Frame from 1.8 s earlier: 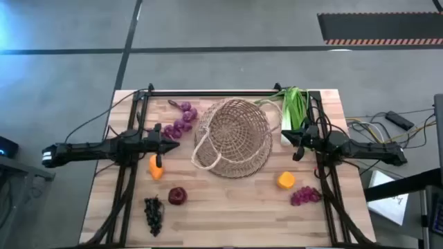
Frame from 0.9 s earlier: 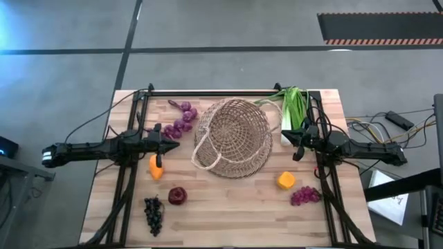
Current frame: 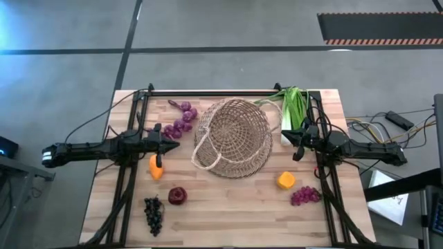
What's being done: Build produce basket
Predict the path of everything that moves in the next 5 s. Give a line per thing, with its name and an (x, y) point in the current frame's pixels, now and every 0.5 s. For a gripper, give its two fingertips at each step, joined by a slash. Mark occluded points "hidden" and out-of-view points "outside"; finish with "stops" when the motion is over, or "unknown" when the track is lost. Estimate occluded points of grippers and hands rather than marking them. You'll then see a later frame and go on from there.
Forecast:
yellow bell pepper: (286, 181) (286, 181) (286, 181) (286, 181) (286, 181) hidden hidden hidden (253, 198) hidden (233, 140)
robot's right gripper: (279, 134)/(279, 134) (279, 134)/(279, 134) (278, 142)/(279, 141) (282, 149)/(286, 142) (282, 168)/(290, 156) (285, 186)/(294, 172) (283, 188)/(290, 174) (282, 189)/(287, 178) (251, 205)/(250, 190) (226, 148)/(228, 134) (234, 143)/(235, 131)

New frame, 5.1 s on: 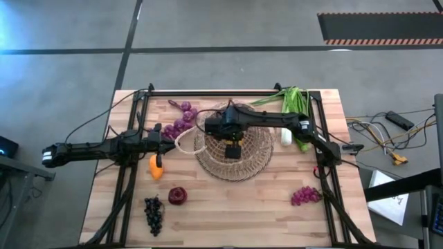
yellow bell pepper: (233, 140) (238, 145) stops
red grape bunch: (306, 196) (306, 196) (306, 196) (306, 196) (306, 196) (306, 196) (306, 196) (304, 196) (302, 197) (299, 198) (291, 198)
robot's right gripper: (236, 147)/(237, 135) (239, 152)/(240, 141) (236, 153)/(238, 138) (236, 153)/(240, 136) (261, 205)/(263, 185) (305, 194)/(310, 177) (323, 191)/(328, 178) (320, 195)/(323, 187) (318, 193)/(321, 184) (312, 199)/(313, 193) (300, 199)/(300, 199)

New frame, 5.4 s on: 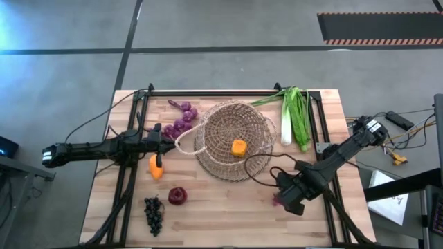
yellow bell pepper: (239, 148) (239, 148) hidden (239, 148) (239, 147) (239, 145) (238, 144) (236, 144) (238, 143) (240, 140) (243, 138)
red grape bunch: (284, 198) (263, 189) (234, 160) (217, 138) (215, 132) (217, 129) (220, 126) (221, 125) (221, 126) stops
robot's right gripper: (292, 192)/(292, 192) (268, 183)/(268, 183) (229, 150)/(229, 150) (219, 126)/(219, 126) (215, 125)/(215, 125) (220, 118)/(220, 118) (224, 117)/(226, 111) (240, 154)/(240, 148) (286, 146)/(290, 141) (288, 131)/(295, 127) (284, 139)/(289, 134)

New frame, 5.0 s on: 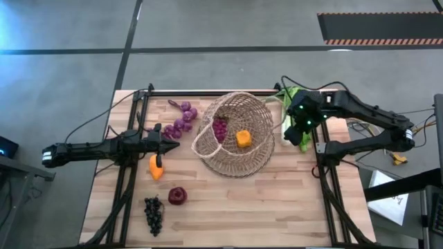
green leafy vegetable: (298, 119) (298, 119) (298, 119) (298, 119) (298, 119) (298, 119) (297, 118) (299, 116) (300, 102) (306, 84) (273, 88)
white-stalked celery: (287, 118) (287, 118) (287, 118) (287, 118) (287, 118) (287, 118) (286, 116) (284, 116) (280, 111) stops
robot's right gripper: (284, 139)/(289, 134) (298, 127)/(307, 121) (293, 119)/(302, 115) (296, 127)/(304, 123) (300, 127)/(308, 123) (291, 121)/(303, 116) (291, 120)/(301, 116) (295, 119)/(301, 116) (302, 99)/(302, 99) (300, 88)/(301, 88) (255, 105)/(256, 104)

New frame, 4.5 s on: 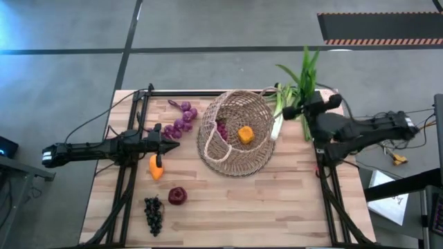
green leafy vegetable: (306, 84) (273, 88) (240, 93) (234, 99) (235, 102) (239, 102) (248, 102) (254, 101) (253, 98) (244, 100) (246, 101)
robot's right gripper: (300, 88)/(301, 88) (255, 105)/(256, 104) (235, 92)/(236, 91) (231, 101)/(234, 99) (232, 109)/(239, 102) (242, 114)/(250, 104) (269, 147)/(274, 139) (283, 136)/(292, 130) (277, 120)/(291, 117) (268, 123)/(281, 117) (287, 112)/(302, 109)

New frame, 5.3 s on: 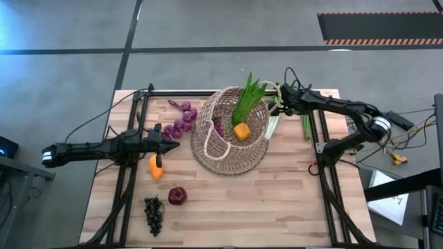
white-stalked celery: (277, 113) (282, 118) (287, 123) (288, 124) (287, 123) (288, 124) (295, 112) (304, 97) (263, 113) (242, 118) (237, 120)
robot's right gripper: (275, 111)/(289, 110) (270, 112)/(282, 111) (284, 116)/(297, 114) (281, 122)/(294, 121) (280, 124)/(295, 121) (284, 126)/(292, 123) (293, 107)/(295, 107) (288, 95)/(290, 94) (251, 115)/(252, 113) (232, 120)/(234, 119) (227, 127)/(231, 122)

